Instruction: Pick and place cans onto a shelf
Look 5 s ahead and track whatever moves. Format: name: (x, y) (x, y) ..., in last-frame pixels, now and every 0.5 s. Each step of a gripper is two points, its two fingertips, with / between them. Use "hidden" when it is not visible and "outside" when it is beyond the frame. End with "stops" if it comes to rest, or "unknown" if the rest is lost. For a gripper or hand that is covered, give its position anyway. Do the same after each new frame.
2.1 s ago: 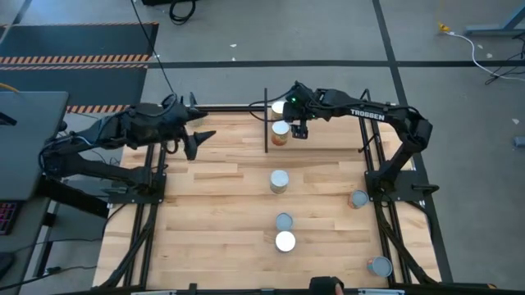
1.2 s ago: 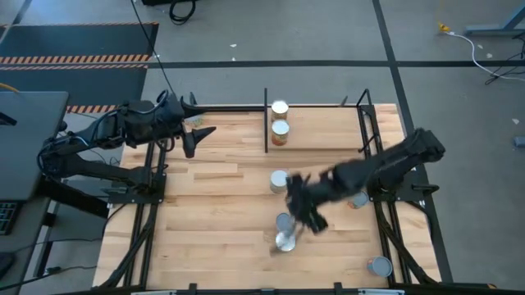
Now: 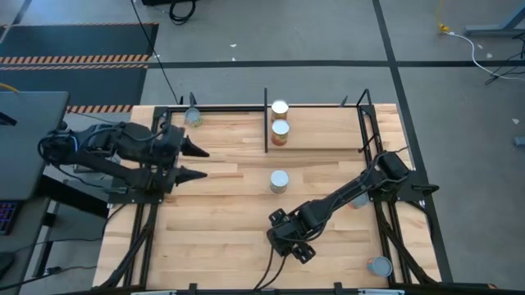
tall can with white lid: hidden hidden (310, 134) (305, 120) (301, 114) stops
robot's left gripper: (209, 156)/(207, 175) (209, 172)/(203, 189) (226, 161)/(224, 178) (227, 103)/(234, 117) (234, 86)/(242, 97) (231, 94)/(238, 105) (222, 136)/(226, 150) (216, 166)/(219, 183) (218, 175)/(221, 191) (218, 176)/(220, 192) (218, 164)/(220, 180)
robot's right gripper: (292, 252)/(279, 235) (289, 240)/(282, 220) (309, 150)/(314, 133) (306, 116)/(312, 103) (298, 117)/(302, 104) (298, 115)/(303, 99) (285, 144)/(288, 123) (281, 190)/(279, 168) (280, 187)/(278, 167) (279, 192)/(275, 173) (285, 185)/(283, 169)

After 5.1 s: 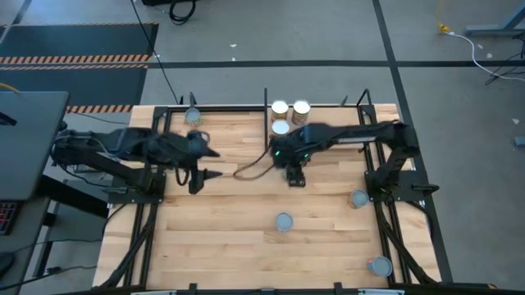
short can with grey lid: (284, 222) (284, 222) (284, 222) (284, 222) (284, 222) (284, 222) (284, 222) hidden hidden hidden (322, 103)
robot's left gripper: (220, 157)/(222, 174) (217, 107)/(224, 124) (217, 106)/(225, 122) (220, 113)/(225, 130) (223, 137)/(225, 156) (215, 140)/(216, 159) (215, 140)/(217, 159) (215, 141)/(217, 158) (215, 140)/(220, 155) (203, 103)/(214, 116) (195, 89)/(209, 101)
robot's right gripper: (290, 177)/(290, 161) (299, 133)/(306, 120) (296, 135)/(303, 121) (296, 134)/(304, 119) (291, 167)/(294, 147) (291, 225)/(284, 203) (288, 232)/(278, 213) (287, 233)/(277, 216) (294, 212)/(288, 197) (316, 122)/(324, 109) (314, 103)/(324, 93)

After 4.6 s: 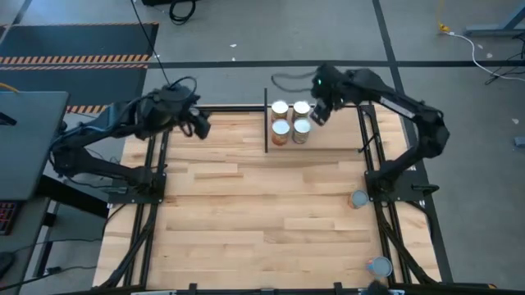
robot's left gripper: (200, 98)/(214, 110) (191, 87)/(206, 99) (194, 86)/(207, 99) (195, 85)/(208, 99) (202, 93)/(214, 107) (218, 108)/(226, 123) (217, 147)/(223, 164) (218, 171)/(222, 189) (220, 174)/(225, 192) (219, 174)/(224, 192) (212, 166)/(217, 183)
robot's right gripper: (318, 114)/(328, 103) (316, 104)/(326, 96) (316, 114)/(328, 107) (313, 113)/(327, 106) (315, 109)/(330, 101) (336, 168)/(344, 150) (357, 200)/(363, 180) (355, 203)/(358, 184) (353, 206)/(358, 187) (359, 210)/(363, 192) (352, 190)/(352, 175)

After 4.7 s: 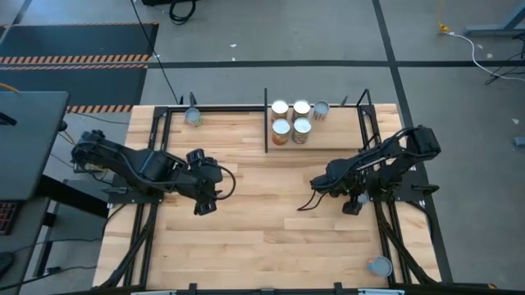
short can with orange label: (358, 198) hidden hidden hidden hidden (322, 131) stops
robot's left gripper: (216, 173)/(221, 191) (208, 158)/(215, 175) (201, 155)/(208, 170) (201, 156)/(210, 169) (205, 158)/(213, 172) (206, 157)/(214, 170) (207, 137)/(217, 150) (209, 135)/(219, 148) (211, 139)/(220, 152) (212, 139)/(221, 152) (225, 143)/(233, 158)
robot's right gripper: (361, 209)/(364, 193) (340, 170)/(337, 155) (336, 143)/(332, 129) (333, 142)/(330, 127) (329, 137)/(328, 120) (337, 130)/(339, 116) (333, 127)/(335, 115) (321, 123)/(325, 112) (324, 130)/(327, 119) (322, 123)/(326, 112) (327, 177)/(329, 164)

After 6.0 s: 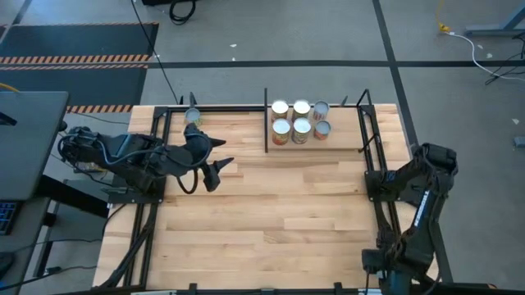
robot's left gripper: (226, 142)/(233, 158) (226, 142)/(233, 158) (226, 142)/(233, 158) (226, 142)/(233, 158) (226, 142)/(233, 158) (228, 142)/(237, 155) (234, 135)/(240, 150) (232, 132)/(238, 147) (231, 130)/(238, 145) (211, 104)/(223, 113) (184, 100)/(202, 102)
robot's right gripper: (384, 280)/(382, 254) (384, 277)/(382, 252) (367, 266)/(367, 248) (349, 188)/(350, 172) (345, 139)/(347, 124) (343, 128)/(348, 115) (338, 119)/(346, 110) (334, 119)/(345, 108) (333, 117)/(344, 106) (326, 107)/(338, 94) (324, 128)/(332, 111)

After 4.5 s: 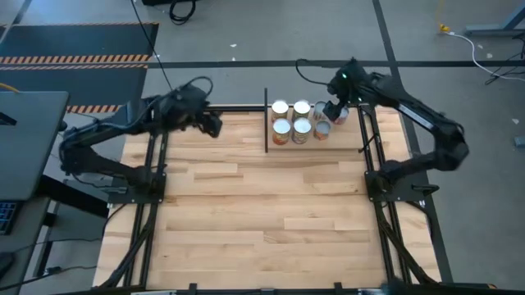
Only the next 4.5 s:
short can with green label: hidden (194, 118) (194, 118) (194, 118) (204, 128) (219, 142) (235, 157) (253, 172) (265, 182) hidden
robot's left gripper: (211, 104)/(223, 113) (184, 100)/(202, 102) (190, 109)/(192, 110) (191, 113)/(191, 113) (206, 129)/(206, 129) (225, 156)/(225, 156) (215, 141)/(215, 141) (230, 156)/(230, 156) (253, 190)/(253, 190) (220, 170)/(221, 172)
robot's right gripper: (326, 107)/(338, 94) (324, 128)/(332, 111) (322, 132)/(329, 114) (322, 130)/(330, 113) (323, 130)/(331, 114) (333, 145)/(338, 128) (333, 155)/(338, 138) (316, 156)/(321, 137) (300, 181)/(296, 159) (273, 197)/(268, 175)

